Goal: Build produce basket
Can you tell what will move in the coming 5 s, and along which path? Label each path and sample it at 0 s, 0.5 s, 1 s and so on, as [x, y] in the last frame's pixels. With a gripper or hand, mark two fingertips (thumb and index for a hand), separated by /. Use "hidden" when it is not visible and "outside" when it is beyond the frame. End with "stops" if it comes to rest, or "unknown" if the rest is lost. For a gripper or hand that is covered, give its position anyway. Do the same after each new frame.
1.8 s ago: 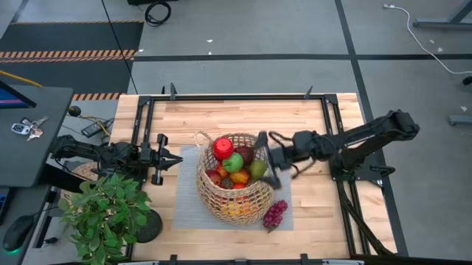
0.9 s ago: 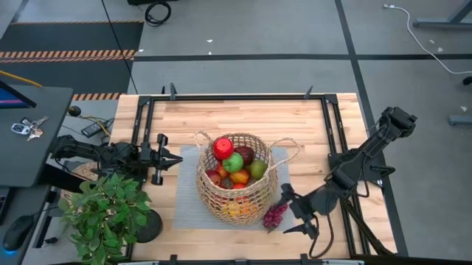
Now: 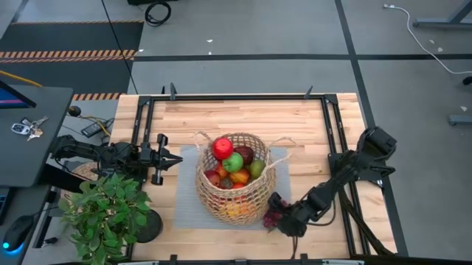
purple grape bunch: [274, 216] [274, 216] [275, 216] [277, 212] [278, 195] [279, 173] [280, 150] [256, 157] [233, 163] [221, 169] [218, 173]
robot's right gripper: [279, 226]/[268, 212] [277, 220]/[267, 206] [278, 221]/[271, 210] [279, 222]/[274, 213] [268, 202]/[264, 191] [286, 167]/[279, 155] [271, 150]/[270, 139] [235, 142]/[239, 133] [213, 159]/[215, 150] [224, 179]/[222, 169] [226, 170]/[225, 154]

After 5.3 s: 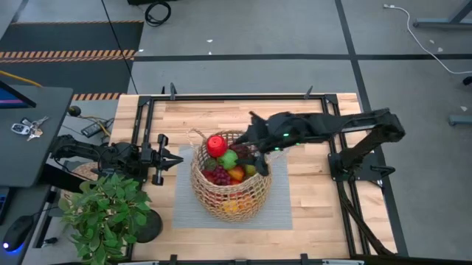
robot's left gripper: [183, 159]/[183, 160] [183, 159]/[183, 160] [183, 159]/[183, 160] [183, 159]/[183, 160] [183, 159]/[183, 160] [183, 159]/[183, 160] [183, 165]/[182, 166] [183, 177]/[183, 178] stops
robot's right gripper: [234, 163]/[233, 145] [265, 166]/[264, 146] [292, 172]/[286, 154] [307, 176]/[298, 160] [309, 178]/[300, 163] [306, 172]/[301, 154] stops

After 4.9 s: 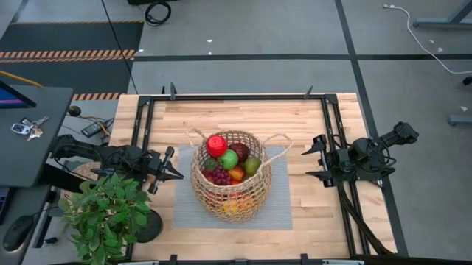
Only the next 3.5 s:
human hand: outside outside outside outside outside [1, 234]/[14, 236] [1, 233]/[15, 230] [1, 233]/[16, 222]

